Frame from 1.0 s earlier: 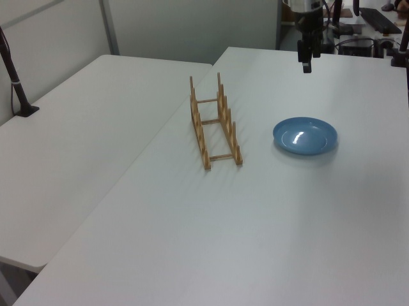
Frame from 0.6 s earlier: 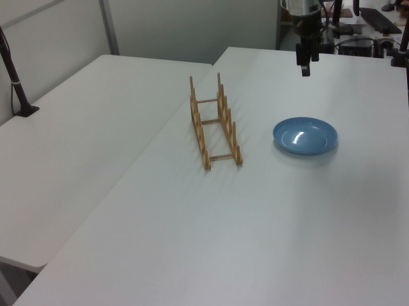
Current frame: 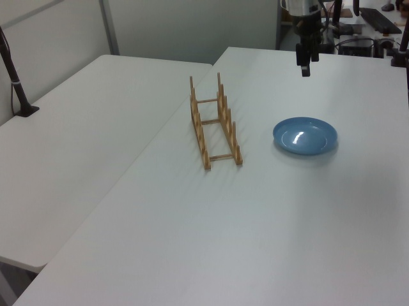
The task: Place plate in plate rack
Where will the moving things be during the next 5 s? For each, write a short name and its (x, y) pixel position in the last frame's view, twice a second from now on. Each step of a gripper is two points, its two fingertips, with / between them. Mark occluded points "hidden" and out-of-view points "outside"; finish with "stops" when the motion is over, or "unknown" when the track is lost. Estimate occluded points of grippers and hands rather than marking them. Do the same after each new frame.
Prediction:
blue plate: (305, 136) (305, 136) (305, 136) (305, 136) (305, 136) (305, 136) (296, 137) (291, 134) (285, 92) (260, 59) (229, 42)
gripper: (315, 62)/(307, 76) (315, 63)/(306, 77) (312, 77)/(305, 88) (316, 97)/(313, 104) (309, 111)/(307, 116) (302, 114)/(302, 119) (296, 122)/(296, 123) (293, 122)/(293, 122) (293, 67)/(293, 68) (267, 32)/(267, 33) (241, 11)/(241, 13)

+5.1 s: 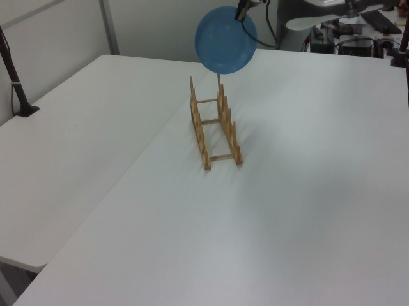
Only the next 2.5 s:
blue plate: (226, 40) (217, 64) (214, 80) (210, 91) stops
gripper: (240, 11)/(240, 12) (229, 34)/(229, 36) (225, 51)/(225, 52) (223, 59)/(221, 66) (223, 53)/(206, 73) (256, 73)/(238, 85)

